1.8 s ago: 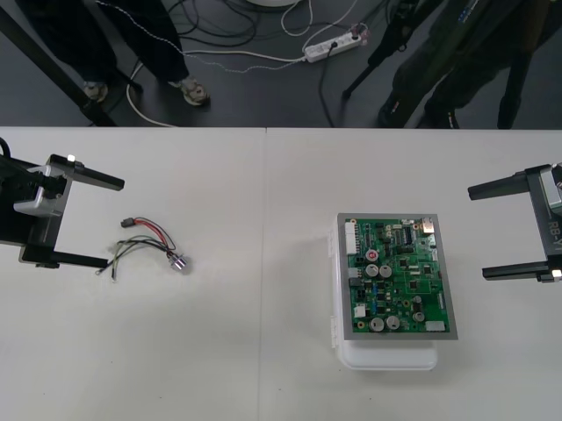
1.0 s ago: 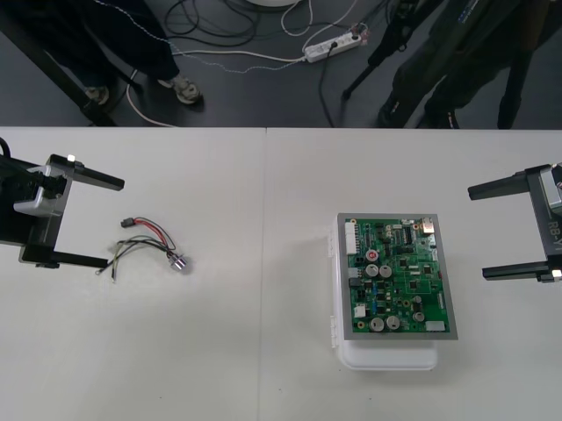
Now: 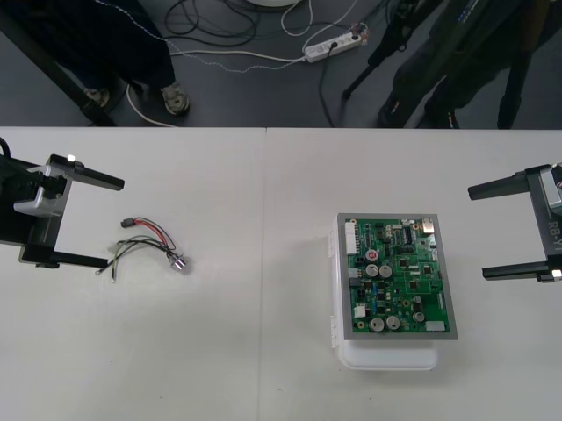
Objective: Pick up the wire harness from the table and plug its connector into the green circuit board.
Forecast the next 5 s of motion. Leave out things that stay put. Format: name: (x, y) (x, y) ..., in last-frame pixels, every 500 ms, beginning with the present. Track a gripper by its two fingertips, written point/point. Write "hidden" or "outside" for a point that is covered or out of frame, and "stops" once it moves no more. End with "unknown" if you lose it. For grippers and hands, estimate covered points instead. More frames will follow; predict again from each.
robot's left gripper: (101, 262)/(118, 194) (101, 262)/(118, 194) (102, 265)/(119, 197) (111, 285)/(127, 219) (112, 271)/(127, 206) (108, 251)/(130, 190) (103, 242)/(140, 195) (109, 251)/(159, 244) (128, 239)/(162, 270) (155, 224)/(165, 271) (174, 224)/(172, 273)
robot's right gripper: (481, 265)/(469, 195) (481, 265)/(469, 195) (478, 278)/(464, 209) (477, 280)/(463, 212) (461, 282)/(448, 211) (457, 282)/(444, 210) (455, 279)/(444, 208) (464, 271)/(452, 201) (466, 254)/(457, 189) (464, 228)/(457, 166) (460, 222)/(450, 159)

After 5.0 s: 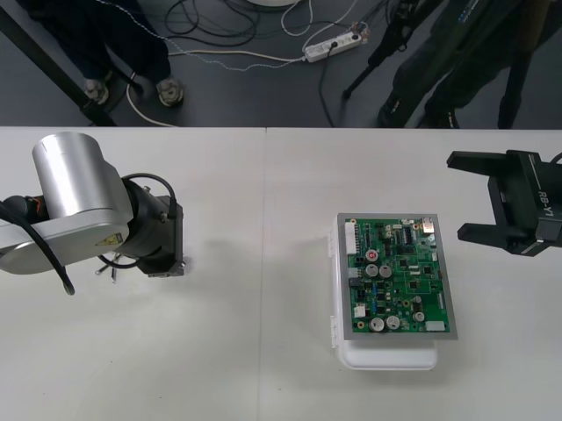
robot's left gripper: (174, 224)/(172, 273) (187, 227)/(163, 270) (175, 228)/(150, 268) (180, 250)/(155, 287) (183, 252)/(158, 287) (185, 254)/(160, 288) (187, 251)/(163, 284) (187, 248)/(164, 280) (184, 246)/(163, 275) (175, 253)/(166, 265) (175, 253)/(167, 265)
robot's right gripper: (460, 222)/(450, 159) (432, 246)/(421, 174) (428, 248)/(415, 176) (427, 251)/(413, 177) (418, 258)/(404, 187) (412, 261)/(401, 189) (410, 261)/(399, 189) stops

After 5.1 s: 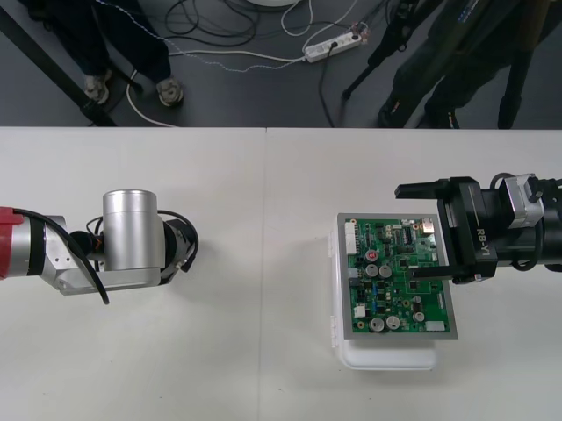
wire harness: hidden hidden (160, 223) (157, 221) (161, 220) (175, 235) (191, 260) (196, 264) (200, 268) (214, 258) (230, 243)
robot's left gripper: (175, 253)/(167, 264) (185, 243)/(179, 255) (190, 221)/(186, 235) (179, 204)/(178, 218) (179, 198)/(181, 210) (186, 203)/(191, 209) (193, 226)/(200, 223) (187, 253)/(195, 241) (181, 271)/(187, 253) (191, 269)/(196, 250) (201, 281)/(208, 262)
robot's right gripper: (407, 264)/(396, 192) (407, 264)/(396, 192) (408, 264)/(397, 193) (410, 264)/(400, 193) (412, 262)/(402, 192) (414, 260)/(403, 190) (417, 257)/(407, 187) (420, 253)/(410, 185) (421, 252)/(411, 185) (422, 252)/(412, 184) (425, 249)/(414, 180)

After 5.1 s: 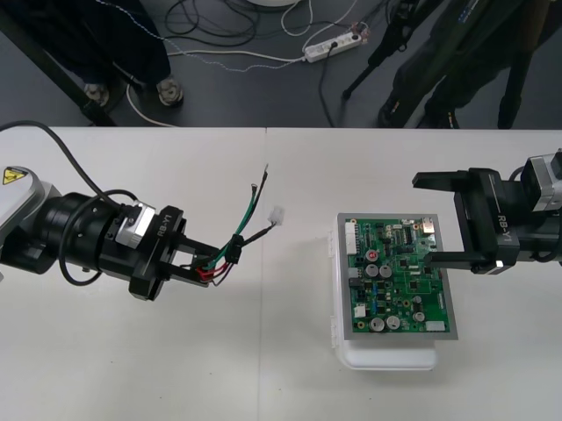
wire harness: (234, 240) (263, 246) (284, 249) (306, 281) (326, 320) (344, 325) (359, 325) (368, 338) (374, 347) stops
robot's left gripper: (205, 283)/(213, 264) (229, 293)/(237, 273) (250, 304)/(258, 286) (269, 340)/(278, 323) (281, 379)/(292, 362) (295, 388)/(306, 373) (313, 385)/(322, 375) (320, 399)/(329, 389) (325, 406)/(335, 395) (327, 410)/(337, 400) (327, 409)/(337, 399)
robot's right gripper: (425, 249)/(414, 180) (427, 247)/(417, 177) (428, 246)/(418, 176) (428, 246)/(418, 176) (433, 242)/(422, 171) (436, 241)/(423, 168) (433, 265)/(405, 188) (442, 298)/(395, 211) (458, 319)/(398, 234) (464, 333)/(398, 243) (467, 350)/(394, 258)

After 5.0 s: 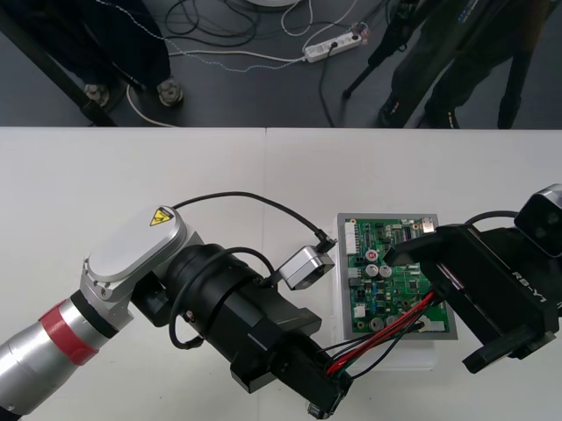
wire harness: (377, 349) (377, 348) (379, 350) (379, 350) (383, 342) (381, 335) (377, 329) (376, 329) (361, 321) (338, 310) (321, 294)
robot's left gripper: (327, 409)/(337, 399) (327, 409)/(337, 399) (327, 409)/(337, 399) (327, 409)/(337, 399) (316, 419)/(346, 391) (312, 413)/(345, 381) (287, 387)/(323, 348) (241, 302)/(276, 263) (205, 257)/(241, 220) (202, 297)/(242, 223) (228, 330)/(259, 244)
robot's right gripper: (467, 350)/(394, 258) (473, 357)/(395, 261) (449, 328)/(413, 285) (435, 312)/(426, 300) (436, 312)/(426, 300) (437, 311)/(427, 299) (437, 310)/(428, 299) (434, 307)/(424, 295) (417, 304)/(408, 292) (378, 306)/(372, 294) (343, 279)/(339, 268)

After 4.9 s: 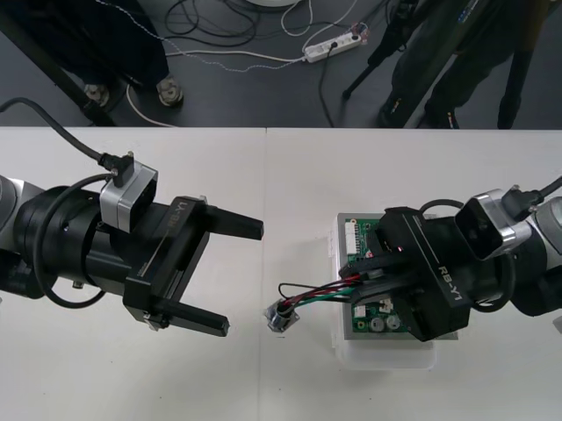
wire harness: (323, 299) (313, 273) (304, 258) (296, 257) (292, 257) (298, 255) (304, 254) (307, 253) (307, 255) (306, 256) (305, 265)
robot's left gripper: (222, 327)/(256, 242) (260, 324)/(274, 239) (277, 315)/(286, 229) (279, 310)/(287, 225) (281, 303)/(289, 218) (282, 297)/(290, 212) (284, 293)/(291, 207) (288, 298)/(297, 212) (292, 291)/(298, 210) (296, 254)/(297, 243) (298, 248)/(298, 247)
robot's right gripper: (350, 286)/(346, 274) (333, 248)/(331, 237) (316, 249)/(316, 238) (297, 251)/(298, 239) (297, 240)/(298, 229) (313, 225)/(314, 214) (309, 235)/(310, 224) (309, 239)/(310, 228) stops

